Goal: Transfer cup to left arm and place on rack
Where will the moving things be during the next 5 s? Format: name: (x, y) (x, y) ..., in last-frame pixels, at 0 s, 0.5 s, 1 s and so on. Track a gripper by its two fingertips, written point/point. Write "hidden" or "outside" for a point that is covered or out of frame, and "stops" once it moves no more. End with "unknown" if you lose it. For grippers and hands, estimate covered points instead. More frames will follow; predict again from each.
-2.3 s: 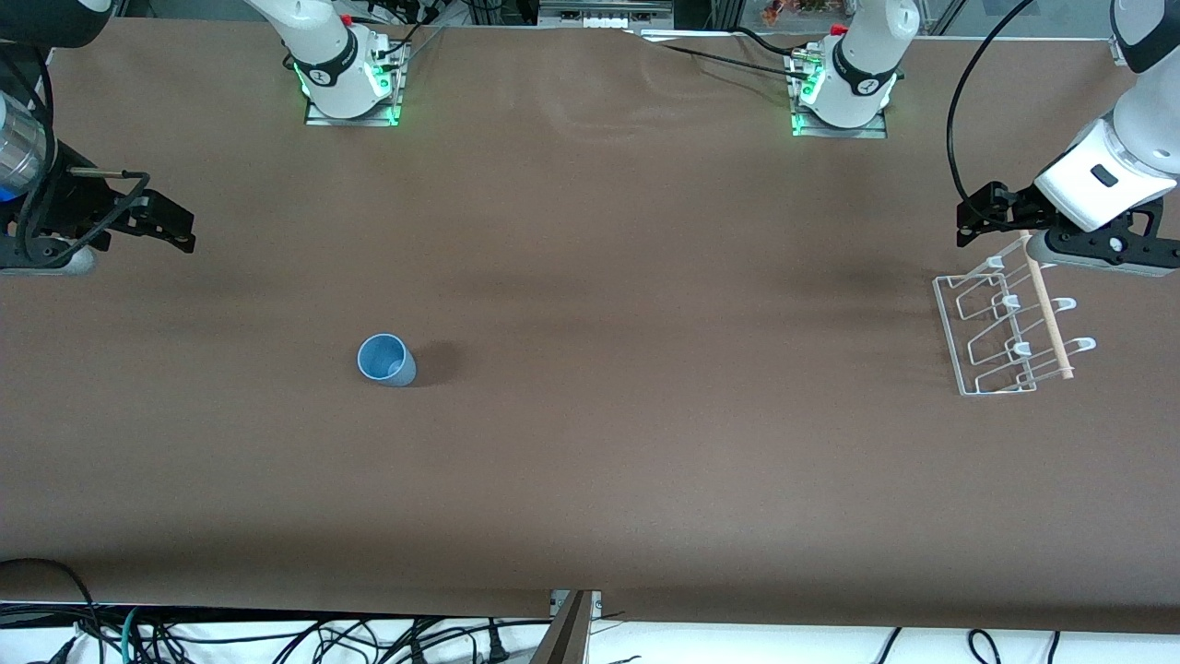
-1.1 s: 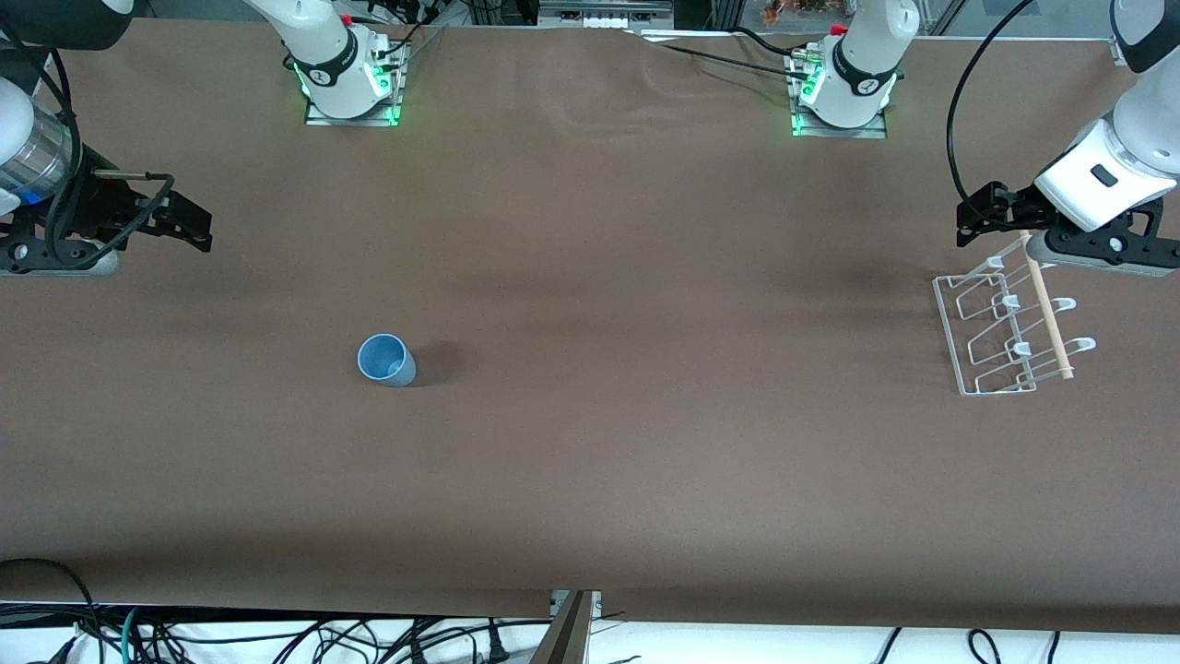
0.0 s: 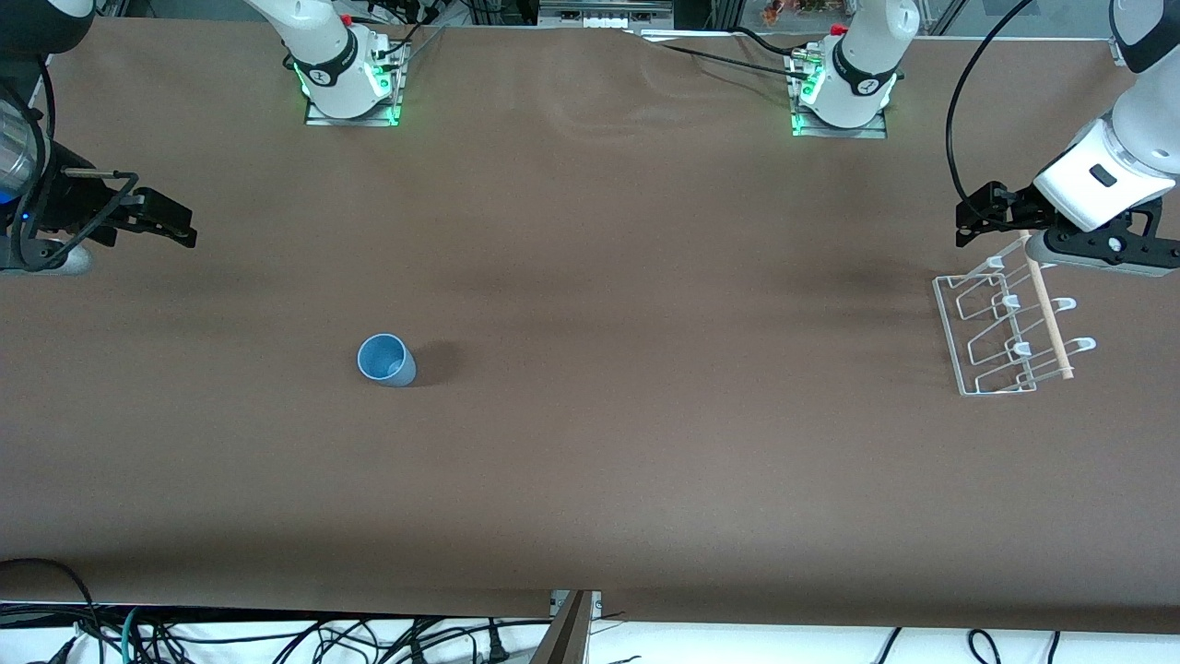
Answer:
blue cup: (387, 360) (387, 360) (387, 360) (387, 360) (387, 360) (406, 360) (454, 361) (501, 361) (595, 319) (703, 253) (740, 222)
robot's left gripper: (959, 241)/(1032, 252) (959, 241)/(1031, 252) (959, 241)/(1031, 252) (959, 241)/(1031, 252) (959, 241)/(1031, 252) (959, 241)/(1031, 252) (959, 241)/(1031, 252) (959, 241)/(1031, 252) (957, 241)/(1029, 252) (900, 238)/(957, 267) (840, 209)/(866, 266)
robot's right gripper: (118, 239)/(191, 241) (141, 241)/(214, 239) (209, 310)/(273, 305) (308, 360)/(362, 351) (317, 366)/(369, 358) (360, 371)/(390, 368) (384, 378)/(387, 378) (477, 358)/(479, 358) (590, 312)/(592, 314) (697, 240)/(699, 241) (732, 214)/(734, 215)

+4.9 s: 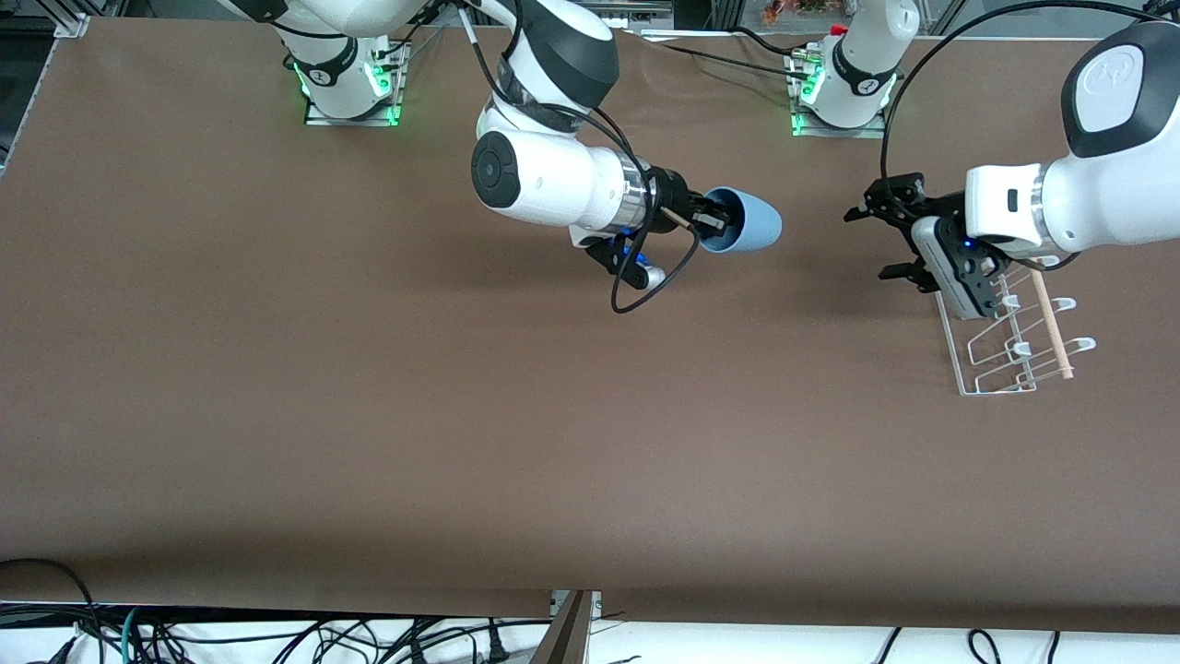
blue cup: (741, 221) (740, 223) (738, 228) (736, 231) (737, 231) (778, 242) (844, 250) (972, 238) (1039, 240) (1044, 251) (1058, 267)
robot's left gripper: (849, 218)/(881, 271) (797, 185)/(806, 251) (747, 203)/(754, 269) (735, 207)/(737, 260) (736, 208)/(737, 261) (774, 222)/(776, 274) (859, 232)/(863, 282) (979, 204)/(985, 254) (1031, 216)/(1057, 260) (1032, 228)/(1065, 264) (1051, 247)/(1085, 282)
robot's right gripper: (731, 215)/(733, 216) (731, 217)/(733, 218) (727, 223)/(729, 224) (729, 224)/(731, 226) (716, 224)/(739, 237) (624, 245)/(665, 278) (372, 291)/(396, 334) (205, 299)/(232, 336) (163, 278)/(208, 314) (197, 242)/(256, 265) (151, 250)/(214, 263)

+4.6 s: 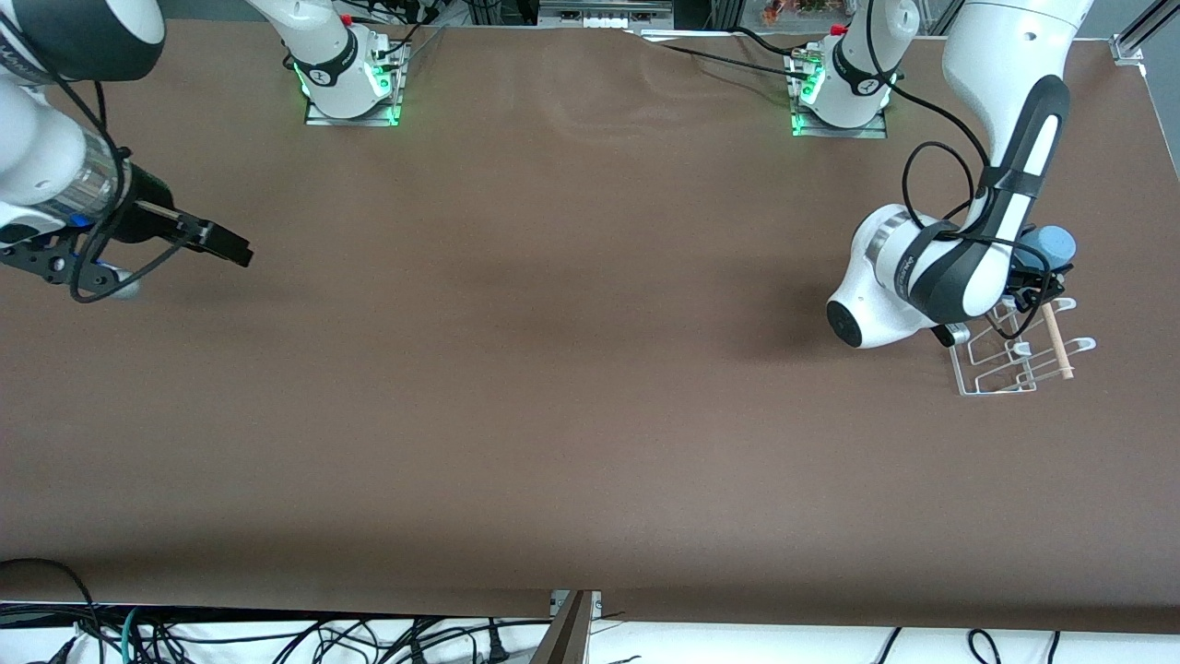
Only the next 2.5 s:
blue cup: (1044, 253) (1061, 270) (1051, 273) (1041, 276) hidden hidden
robot's left gripper: (1033, 231)/(1066, 267) (1050, 248)/(1084, 283) (1038, 252)/(1070, 286) (1028, 255)/(1060, 288) (1015, 250)/(1062, 288) (986, 249)/(1058, 268)
robot's right gripper: (186, 240)/(247, 260) (154, 250)/(217, 262) (178, 249)/(243, 254) (177, 252)/(245, 245) (167, 253)/(236, 246) (160, 254)/(231, 247)

